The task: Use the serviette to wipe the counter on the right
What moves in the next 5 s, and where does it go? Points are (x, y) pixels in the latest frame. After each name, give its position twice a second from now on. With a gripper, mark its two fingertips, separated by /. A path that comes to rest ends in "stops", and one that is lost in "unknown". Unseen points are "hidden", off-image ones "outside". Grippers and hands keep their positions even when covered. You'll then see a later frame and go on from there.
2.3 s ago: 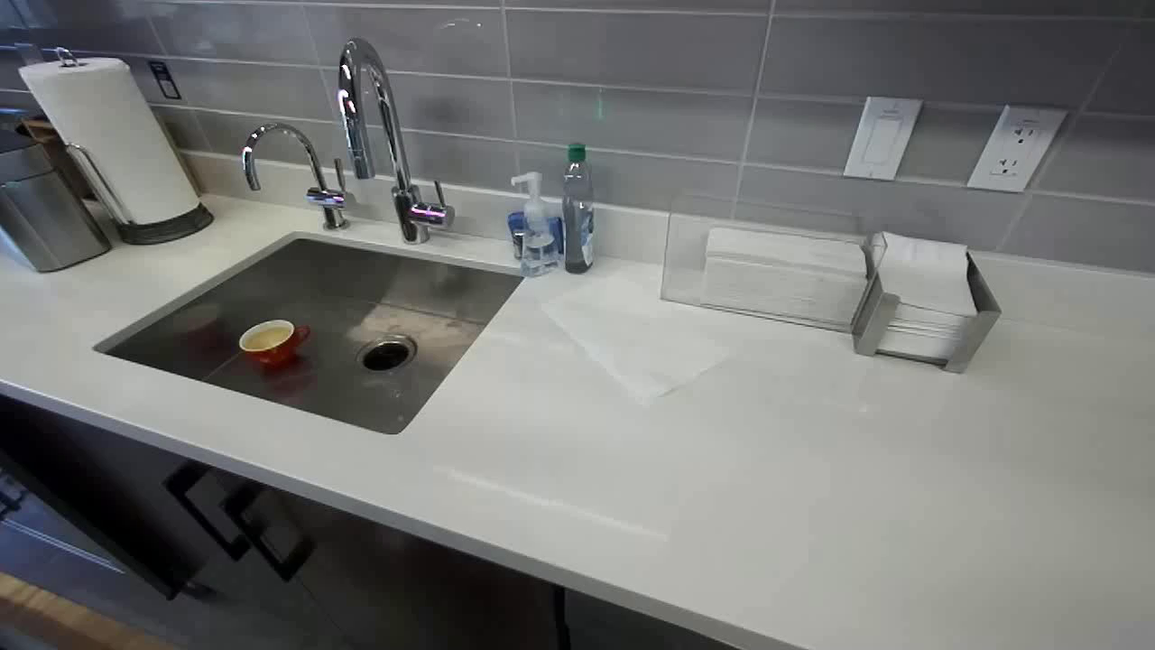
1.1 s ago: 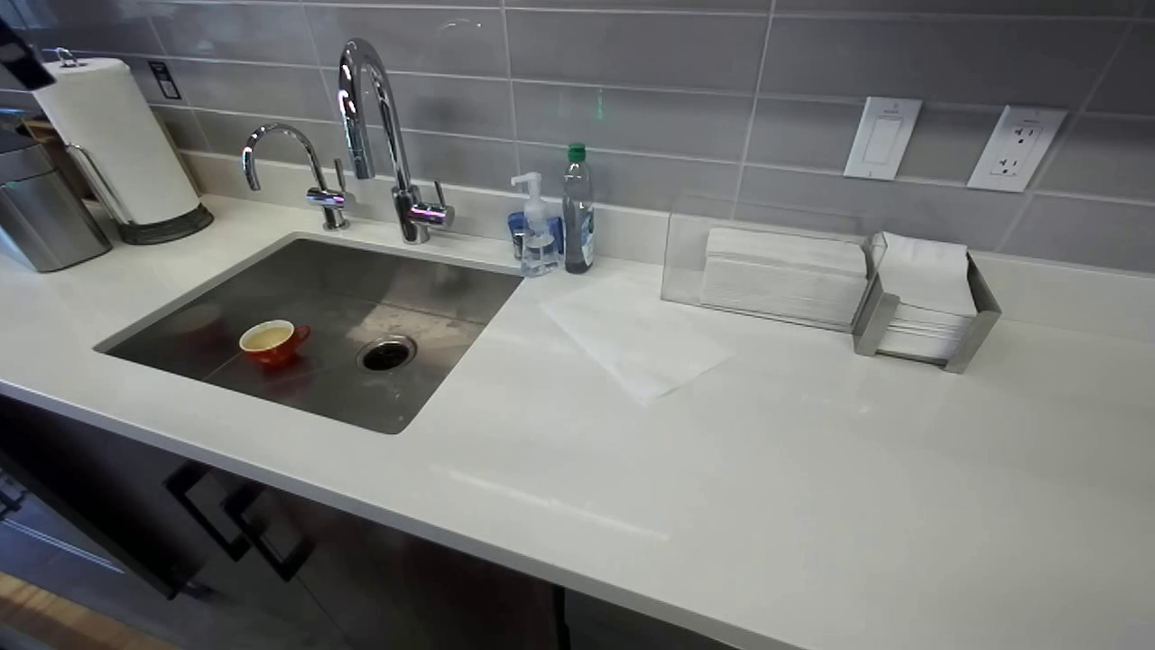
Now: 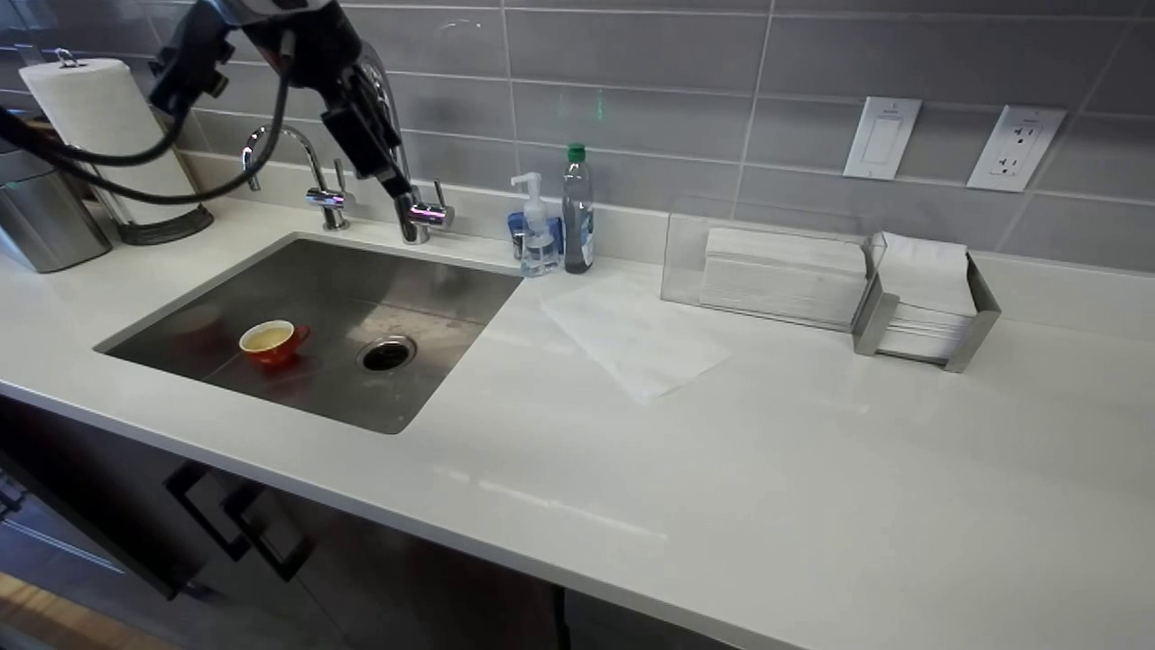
white paper serviette: (633, 336) (633, 336) (633, 336) (633, 336) (633, 336) (633, 336) (633, 336) (633, 336) (635, 340) (641, 354) (643, 367)
gripper: (400, 191)/(391, 149) (429, 195)/(417, 154) (442, 199)/(427, 161) (523, 243)/(498, 217) (584, 285)/(551, 261) (614, 322)/(581, 296) (618, 322)/(585, 296) (627, 329)/(592, 306) (633, 337)/(604, 318) (621, 335)/(613, 330) (606, 343)/(606, 343)

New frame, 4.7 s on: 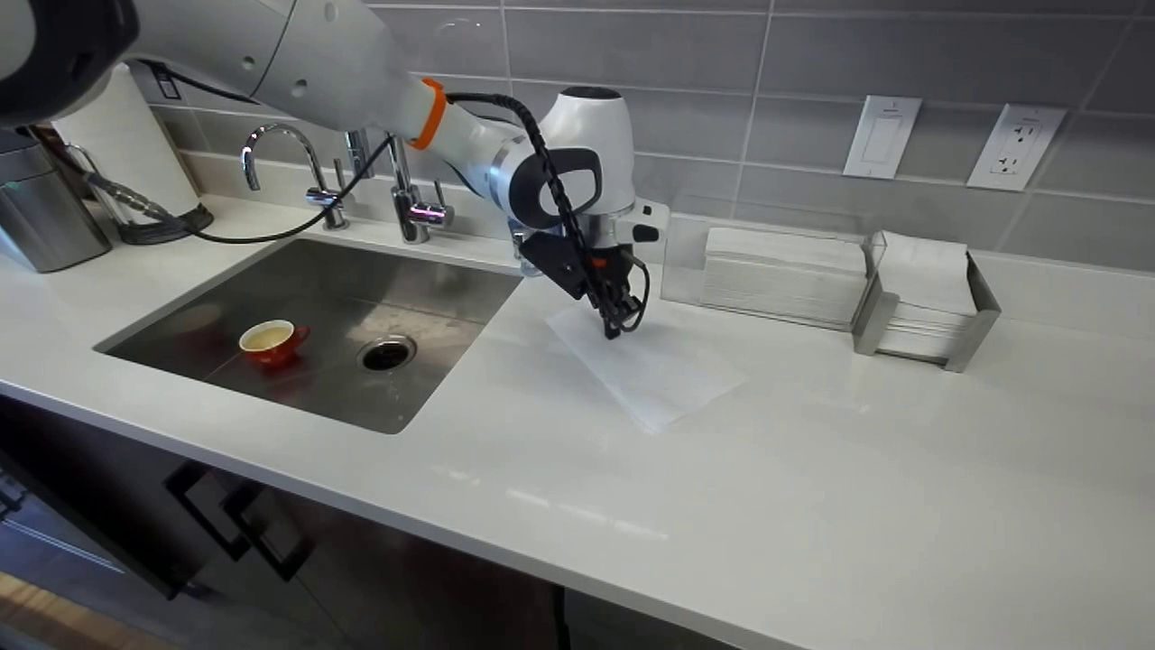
white paper serviette: (643, 359) (644, 370) (645, 381) (648, 396) (655, 418) (662, 441) (651, 456) (640, 470) (628, 471) (613, 388) (627, 395)
gripper: (614, 337)/(613, 336) (603, 345)/(603, 345) (617, 356)/(616, 356) (646, 392)/(646, 391) (667, 415)/(667, 415) (654, 423)/(654, 422) (589, 409)/(589, 408) (555, 426)/(555, 425) (623, 451)/(623, 450) (605, 376)/(605, 375) (549, 399)/(549, 399)

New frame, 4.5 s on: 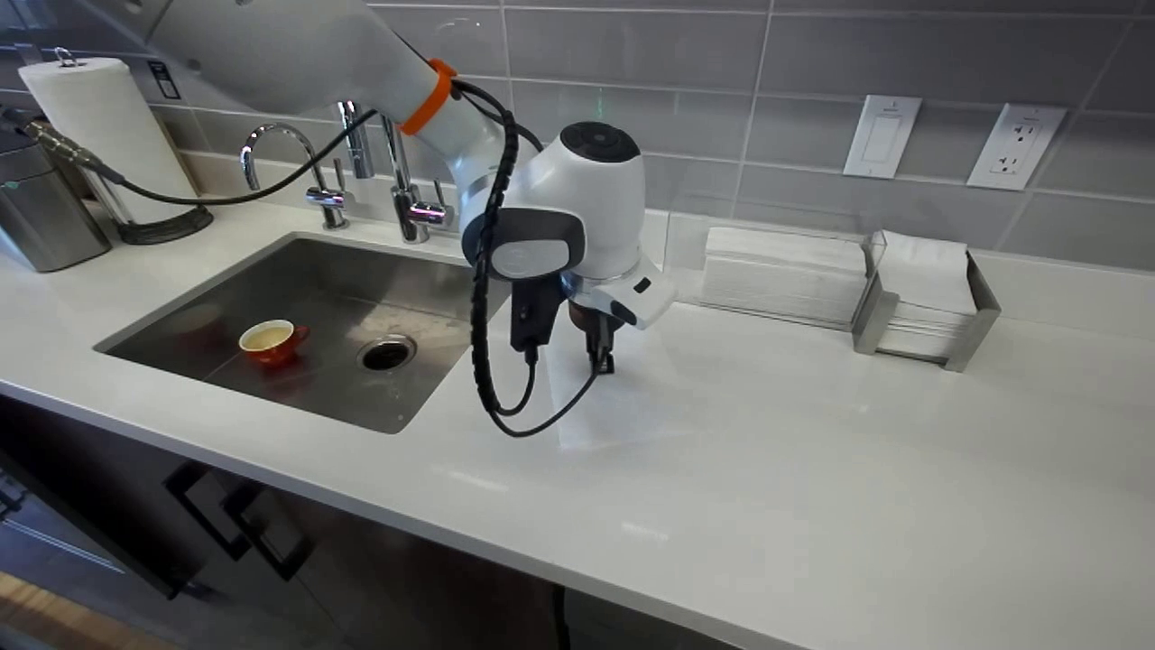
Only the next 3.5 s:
white paper serviette: (612, 383) (629, 396) (645, 410) (658, 416) (655, 391) (653, 381) stops
gripper: (599, 373)/(599, 373) (549, 404)/(549, 403) (602, 436)/(602, 436) (646, 399)/(646, 398) (644, 374)/(639, 364) (654, 338)/(622, 308) (585, 302)/(528, 277) (508, 247)/(438, 232)

